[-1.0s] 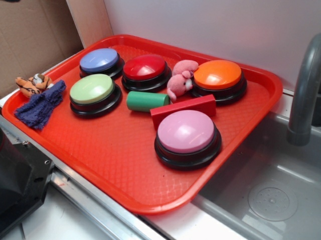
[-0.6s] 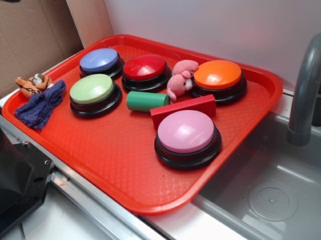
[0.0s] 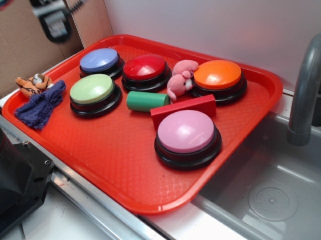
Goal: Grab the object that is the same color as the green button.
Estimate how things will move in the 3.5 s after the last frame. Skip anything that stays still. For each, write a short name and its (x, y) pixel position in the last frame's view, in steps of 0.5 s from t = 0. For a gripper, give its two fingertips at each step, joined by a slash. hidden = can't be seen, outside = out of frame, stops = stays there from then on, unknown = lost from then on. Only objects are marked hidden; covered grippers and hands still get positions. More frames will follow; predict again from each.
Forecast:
green cylinder block: (148, 101) (148, 101) (148, 101) (148, 101) (142, 111) (138, 107) (124, 94) (108, 74)
robot's right gripper: (64, 20)/(70, 37) (114, 49)/(109, 72) (136, 73)/(129, 94) (157, 91)/(141, 114) (159, 103)/(143, 126) (154, 105)/(144, 123) (139, 93)/(135, 110) (109, 70)/(115, 85)

